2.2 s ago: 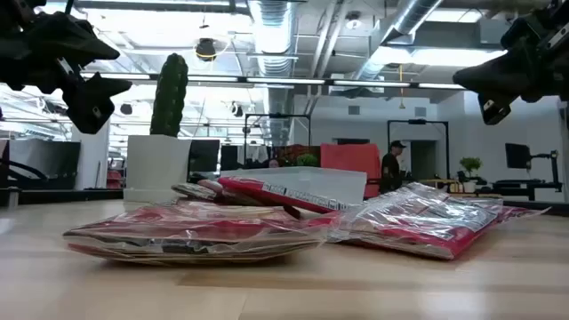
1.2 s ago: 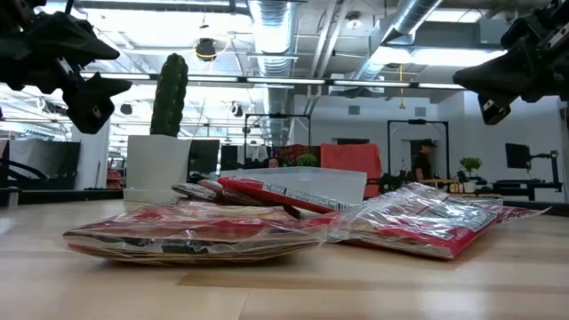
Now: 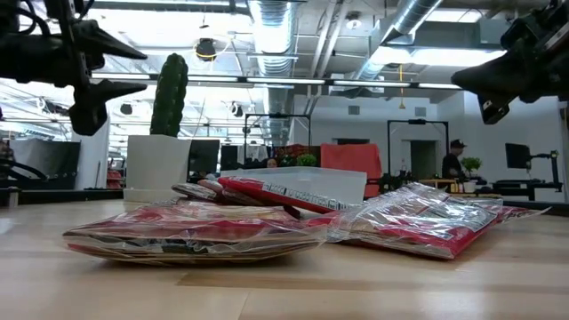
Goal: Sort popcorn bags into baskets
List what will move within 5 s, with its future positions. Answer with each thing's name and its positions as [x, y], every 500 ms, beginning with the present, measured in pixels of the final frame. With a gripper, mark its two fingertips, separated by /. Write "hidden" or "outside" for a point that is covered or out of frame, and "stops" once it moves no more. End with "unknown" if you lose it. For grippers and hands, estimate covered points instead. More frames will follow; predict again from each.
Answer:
red wrapped popcorn bag: [216, 195] [216, 195] [216, 195] [215, 194] [215, 193] [216, 186] [231, 139] [246, 91] [273, 96] [277, 144] hidden
red wrapped popcorn bag: [247, 197] [247, 197] [247, 197] [251, 198] [255, 198] [258, 199] [256, 202] [254, 206] stops
red wrapped popcorn bag: [284, 196] [284, 196] [284, 196] [290, 196] [295, 196] [300, 196] [301, 197] stops
robot's left gripper: [149, 82]/[146, 56] [158, 66]/[159, 38] [153, 146]/[171, 130] [184, 185]/[210, 165] [207, 212]/[227, 194] [221, 197]/[222, 196] [216, 138]/[216, 138] [241, 67]/[241, 67] [299, 80]/[299, 80] [298, 138]/[298, 138] [289, 156]/[290, 155]
robot's right gripper: [456, 82]/[454, 85] [460, 71]/[457, 75] [459, 45]/[457, 51] [459, 44]/[457, 51] [458, 45]/[456, 52] [458, 46]/[456, 52] [456, 56]/[454, 63] [456, 57]/[454, 63] [456, 56]/[454, 62] [456, 57]/[454, 63] [454, 62]/[453, 68]

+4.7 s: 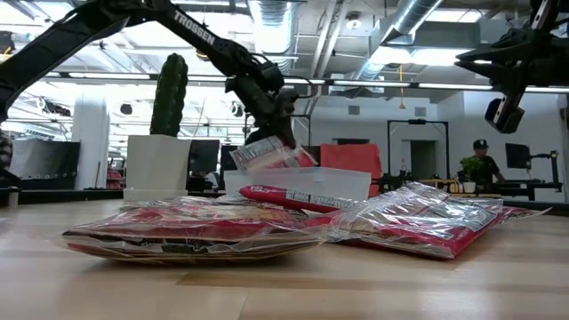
robot's left gripper: [295, 147]/[295, 147] [285, 160]/[286, 160] [280, 163]/[289, 154] [304, 133]/[310, 121] [279, 116]/[282, 108] [216, 96]/[223, 80] [160, 152]/[188, 130] [148, 180]/[177, 158] [138, 208]/[168, 182] [149, 224]/[179, 197] [162, 226]/[173, 218]
robot's right gripper: [454, 60]/[453, 66] [454, 62]/[453, 69] [454, 62]/[453, 69] [454, 61]/[453, 67] [454, 63]/[453, 69] [455, 70]/[454, 76] [449, 58]/[447, 64] [446, 37]/[445, 42] [406, 112]/[408, 116] [396, 153]/[398, 156] [389, 173]/[392, 176]

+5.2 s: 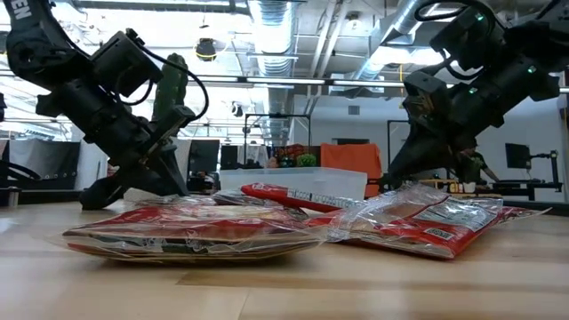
red wrapped popcorn bag: [178, 204] [168, 184] [209, 134] [263, 118] [284, 143] [279, 175] [279, 180] [279, 180] hidden hidden hidden
robot's left gripper: [169, 221]/[170, 220] [183, 168]/[183, 168] [213, 109]/[213, 109] [265, 82]/[265, 82] [307, 125]/[307, 125] [307, 162]/[307, 162] [302, 168]/[312, 154] [286, 169]/[295, 162] [290, 177]/[290, 177] [288, 197]/[288, 197] [276, 197]/[276, 197]
robot's right gripper: [388, 171]/[390, 175] [381, 146]/[383, 151] [378, 129]/[379, 133] [375, 124]/[376, 128] [375, 124]/[376, 128] [375, 124]/[376, 129] [375, 125]/[376, 129] [376, 127]/[377, 131] [377, 130]/[379, 134] [379, 134]/[380, 138] [379, 136]/[381, 140]

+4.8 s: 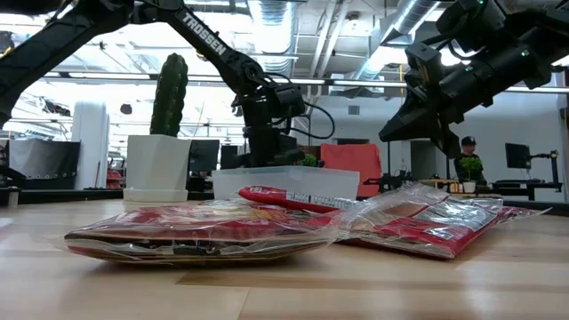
red wrapped popcorn bag: [249, 210] [249, 210] [249, 210] [253, 210] [268, 208] [256, 194] [244, 180] [237, 184] [238, 203] [243, 201] [248, 199]
red wrapped popcorn bag: [199, 236] [199, 236] [199, 236] [195, 236] [176, 238] [168, 240] [160, 243] [155, 244] stops
red wrapped popcorn bag: [301, 200] [301, 200] [301, 200] [304, 200] [313, 200] [311, 204] [309, 208] stops
red wrapped popcorn bag: [414, 221] [414, 221] [414, 221] [416, 222] [424, 222] stops
robot's left gripper: [274, 197]/[274, 197] [270, 156]/[270, 156] [179, 147]/[195, 137] [191, 226]/[221, 203] [223, 230]/[227, 227] [232, 176]/[232, 176] [236, 111]/[236, 111] [250, 82]/[250, 82] [181, 162]/[198, 152] [185, 223]/[214, 200] [214, 224]/[218, 221]
robot's right gripper: [379, 135]/[381, 139] [380, 136]/[381, 140] [383, 141]/[384, 144] [386, 146]/[388, 150] stops

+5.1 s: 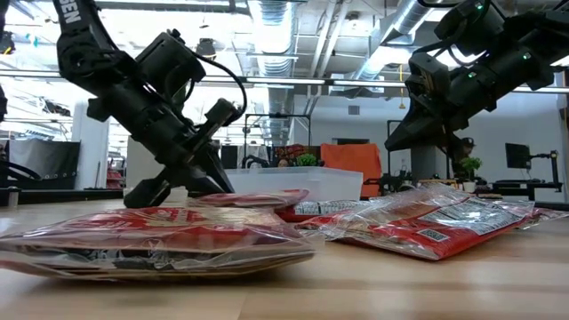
red wrapped popcorn bag: [249, 199] [245, 200] [242, 200] [240, 197] [247, 183] [252, 174] [273, 142] [268, 152] [256, 174] [244, 195] [242, 199]
red wrapped popcorn bag: [311, 211] [312, 211] [311, 211] [306, 212] [300, 212] stops
robot's left gripper: [216, 223]/[217, 222] [229, 204]/[229, 204] [229, 204]/[229, 204] [235, 198]/[235, 197] [233, 197]/[246, 183] [245, 184]/[245, 184] [276, 144]/[276, 144] [294, 126]/[294, 126] [300, 100]/[303, 91] [287, 96]/[289, 66] [199, 138]/[197, 123]
robot's right gripper: [385, 145]/[386, 149] [388, 145]/[388, 145] [324, 171]/[324, 172] [286, 203]/[286, 203] [279, 203]/[280, 204] [281, 200]/[282, 201] [289, 127]/[289, 129] [293, 129]/[294, 130] [297, 133]/[298, 134] [302, 136]/[303, 137] [306, 136]/[306, 137]

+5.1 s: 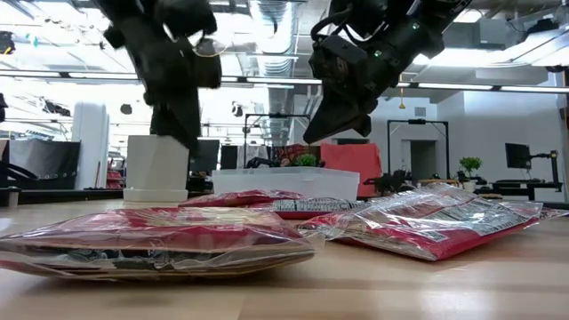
red wrapped popcorn bag: [242, 199] [242, 199] [241, 198] [238, 192] [238, 179] [254, 115] [271, 99] [277, 133] [276, 152] [272, 159] [269, 164]
robot's left gripper: [200, 149]/[202, 136] [191, 192]/[206, 175] [194, 213]/[210, 194] [210, 223]/[225, 198] [227, 173]/[228, 171] [242, 93]/[242, 92] [258, 79]/[258, 79] [274, 129]/[274, 129] [269, 140]/[269, 140] [272, 151]/[271, 152] [264, 157]/[258, 164]
robot's right gripper: [306, 137]/[307, 138] [305, 138]/[306, 139] [303, 175]/[303, 176] [290, 212]/[291, 213] [301, 179]/[302, 180] [317, 106]/[318, 107] [341, 87]/[341, 87] [346, 96]/[347, 97] [349, 99]/[350, 100] stops

